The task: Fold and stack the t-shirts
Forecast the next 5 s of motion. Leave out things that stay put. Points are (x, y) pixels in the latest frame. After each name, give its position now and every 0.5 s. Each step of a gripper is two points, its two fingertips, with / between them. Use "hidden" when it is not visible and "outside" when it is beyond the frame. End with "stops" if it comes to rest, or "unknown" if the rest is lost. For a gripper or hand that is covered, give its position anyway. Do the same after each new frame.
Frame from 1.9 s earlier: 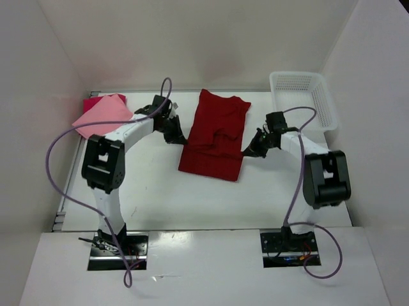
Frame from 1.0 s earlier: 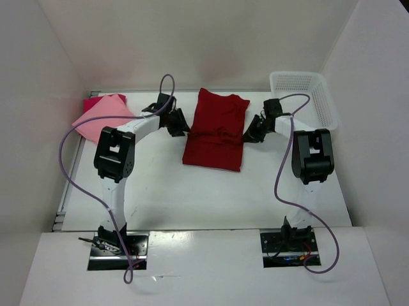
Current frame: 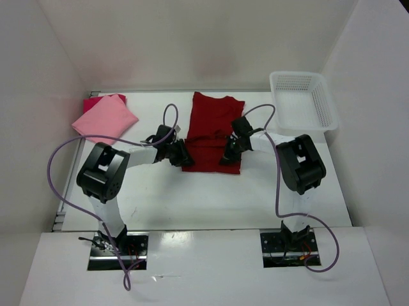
dark red t-shirt: (214, 134) (209, 146) (209, 146) (209, 146) (209, 146) (209, 146) (209, 146) (210, 151) (212, 151) (214, 138) (215, 137)
robot's left gripper: (191, 164)/(194, 163) (182, 170)/(185, 169) (194, 180)/(197, 179) (189, 186)/(193, 185) (180, 171)/(185, 169) (173, 189)/(182, 184) (177, 187)/(180, 185) (177, 184)/(177, 184) (176, 164)/(176, 164) (190, 115)/(190, 115) (186, 111)/(192, 108)
robot's right gripper: (220, 164)/(220, 164) (218, 172)/(218, 172) (207, 161)/(207, 161) (203, 145)/(203, 145) (214, 145)/(214, 145) (234, 180)/(243, 185) (232, 183)/(236, 185) (232, 186)/(232, 186) (238, 164)/(238, 164) (243, 126)/(243, 126) (238, 113)/(245, 117)

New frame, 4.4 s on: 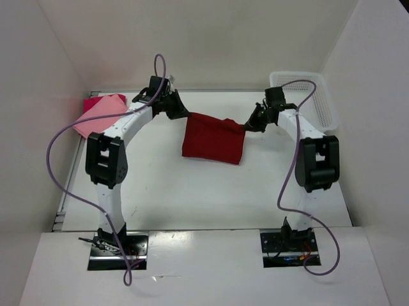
dark red t-shirt: (214, 138) (215, 137) (215, 136) (211, 142) (207, 150) (206, 150) (206, 150) (212, 148) (186, 128) (119, 98) (102, 112)
robot's left gripper: (190, 115)/(190, 115) (186, 112)/(193, 109) (204, 141)/(209, 138) (187, 169)/(192, 166) (188, 141)/(194, 138) (169, 141)/(176, 135) (166, 151)/(179, 143) (193, 146)/(196, 145) (193, 107)/(193, 106) (99, 121)/(104, 105) (107, 142)/(115, 125)
robot's right gripper: (243, 129)/(243, 129) (238, 115)/(245, 119) (225, 133)/(225, 133) (224, 159)/(224, 159) (216, 136)/(216, 136) (219, 141)/(219, 141) (218, 118)/(229, 124) (225, 136)/(235, 143) (231, 144)/(241, 152) (229, 146)/(241, 155) (213, 160)/(226, 167)

